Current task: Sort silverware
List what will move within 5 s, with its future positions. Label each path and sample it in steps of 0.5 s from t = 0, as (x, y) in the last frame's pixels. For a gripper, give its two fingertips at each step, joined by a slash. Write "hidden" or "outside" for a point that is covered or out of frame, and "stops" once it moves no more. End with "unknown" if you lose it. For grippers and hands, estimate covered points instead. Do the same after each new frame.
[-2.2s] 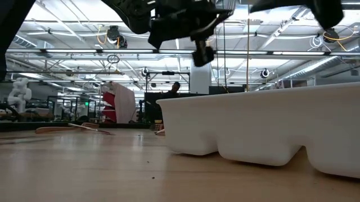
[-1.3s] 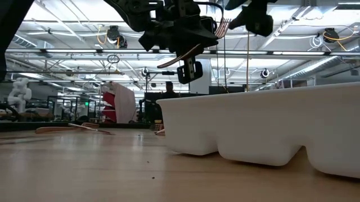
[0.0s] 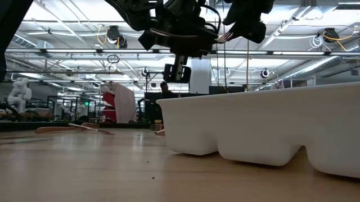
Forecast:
copper fork: (192, 36) (188, 37) (187, 43) (192, 47) (197, 57) (212, 52) (254, 10) (282, 25) (309, 40) (335, 61) hidden
robot's left gripper: (213, 38)/(213, 37) (211, 38)/(212, 37) (209, 42)/(209, 41) (211, 46)/(212, 45) (213, 54)/(214, 43) (197, 65)/(198, 39) (172, 41)/(172, 19) outside outside outside outside
robot's right gripper: (224, 26)/(226, 38) (218, 46)/(220, 57) (219, 43)/(220, 52) (219, 47)/(219, 48) (219, 48)/(219, 48) (228, 47)/(228, 47) (271, 12)/(271, 12) (305, 2)/(305, 2) (326, 29)/(326, 29) (343, 63)/(343, 63) (349, 83)/(349, 83)

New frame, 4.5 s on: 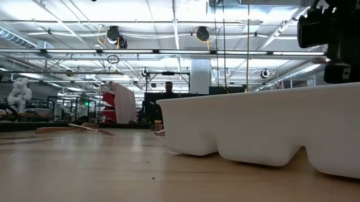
robot's left gripper: outside outside outside outside outside outside outside outside (99, 37)/(99, 33) (110, 85)/(104, 88) (108, 104)/(101, 105)
robot's right gripper: (343, 63)/(343, 63) (349, 83)/(349, 83) (347, 105)/(347, 105) (351, 125)/(351, 125) (348, 124)/(347, 130) (344, 123)/(343, 135) (343, 107)/(345, 121) (279, 24)/(282, 44) outside outside outside/(252, 2)

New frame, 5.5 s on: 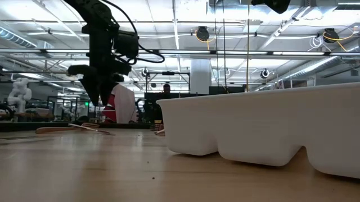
copper spoon: (92, 129) (89, 129) (87, 128) (85, 128) (106, 106) (145, 69) (180, 45) (206, 35) (230, 42) (242, 58) (248, 69)
robot's left gripper: (105, 105)/(96, 105) (88, 122)/(77, 121) (91, 134)/(80, 136) (86, 136)/(84, 136) (103, 114)/(103, 114) (153, 66)/(154, 64) (188, 29)/(189, 25) (215, 36)/(217, 31) (259, 29)/(263, 24) (251, 72)/(256, 68) (254, 71)/(259, 67)
robot's right gripper: outside/(253, 2) outside/(255, 3) outside/(255, 3) outside/(254, 2) outside outside outside outside outside outside outside

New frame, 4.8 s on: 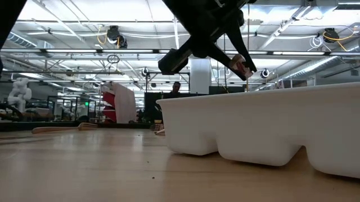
copper spoon: (241, 66) (259, 74) (247, 88) hidden hidden hidden hidden hidden hidden hidden hidden
robot's left gripper: (247, 75)/(252, 71) (267, 81)/(272, 77) (259, 92)/(265, 89) (269, 103)/(274, 100) (268, 119)/(274, 116) (270, 137)/(276, 135) (268, 140)/(278, 136) (270, 140)/(285, 133) (260, 119)/(274, 112) (209, 65)/(219, 60) outside

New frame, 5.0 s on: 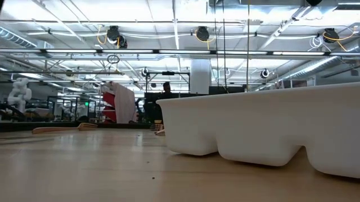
copper knife: (14, 140) (14, 140) (14, 140) (14, 140) (14, 140) (14, 140) (16, 140) (17, 141) (19, 142) (21, 127) (22, 108)

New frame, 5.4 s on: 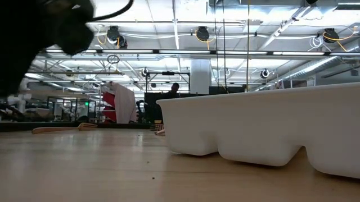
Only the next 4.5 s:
copper knife: (22, 93) (101, 47) (180, 45) (219, 50) (246, 70) (267, 86) hidden hidden hidden hidden
robot's left gripper: (10, 93)/(12, 93) (124, 56)/(126, 54) (185, 51)/(187, 49) (233, 47)/(235, 45) (262, 62)/(265, 60) (261, 88)/(264, 86) (259, 103)/(262, 101) (261, 101)/(264, 100) (260, 102)/(267, 97) (270, 96)/(280, 89)

